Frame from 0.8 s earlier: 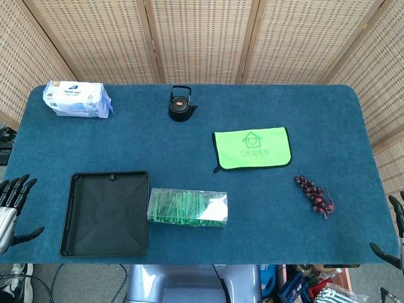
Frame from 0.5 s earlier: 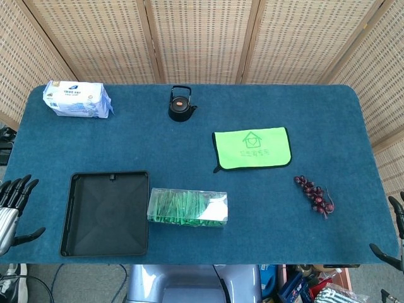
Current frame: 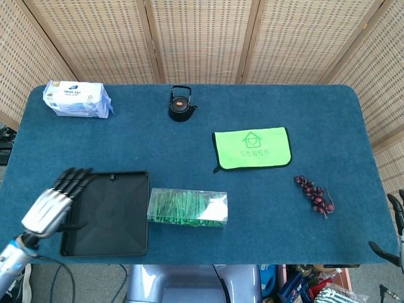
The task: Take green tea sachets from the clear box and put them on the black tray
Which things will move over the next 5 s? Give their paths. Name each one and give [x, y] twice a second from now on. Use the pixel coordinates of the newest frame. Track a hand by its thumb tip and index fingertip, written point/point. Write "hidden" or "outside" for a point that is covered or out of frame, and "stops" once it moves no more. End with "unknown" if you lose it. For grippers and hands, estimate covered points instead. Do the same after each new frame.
clear box lid: [187, 205] [187, 205] [187, 205] [189, 201] [190, 188] [191, 177] stops
left robot hand: [86, 224]/[96, 176] [140, 226]/[172, 188] [168, 225]/[198, 193] [183, 212]/[201, 196] [178, 190]/[191, 176] [173, 172]/[184, 157] [168, 175]/[182, 150] [161, 196]/[175, 181] [167, 208]/[184, 195] [183, 208]/[201, 196] [188, 210]/[203, 199]
right robot hand: [370, 242]/[388, 194] [371, 240]/[389, 193] [372, 241]/[392, 194] [373, 241]/[394, 194] [374, 240]/[395, 193] [375, 239]/[396, 192] [374, 239]/[394, 193] [373, 239]/[393, 193] [372, 239]/[391, 193] [374, 238]/[395, 192] [376, 238]/[397, 192]

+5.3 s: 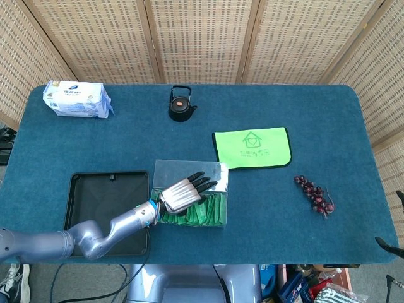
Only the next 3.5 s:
bunch of green tea sachets: [196, 209] [196, 210] [197, 208] [196, 202] [196, 190] [172, 182] [110, 190] [101, 202]
left robot hand: [188, 211]/[201, 201] [191, 210]/[199, 203] [195, 205]/[199, 201] [193, 195]/[198, 190] [191, 183]/[194, 180] [165, 176]/[168, 172] [102, 184]/[105, 179] [84, 198]/[92, 169]
right robot hand: [376, 238]/[398, 191] [376, 238]/[396, 192] [375, 238]/[396, 192] [374, 239]/[394, 192] [373, 239]/[393, 193] [370, 241]/[388, 194] [365, 243]/[382, 195] [362, 243]/[377, 196]

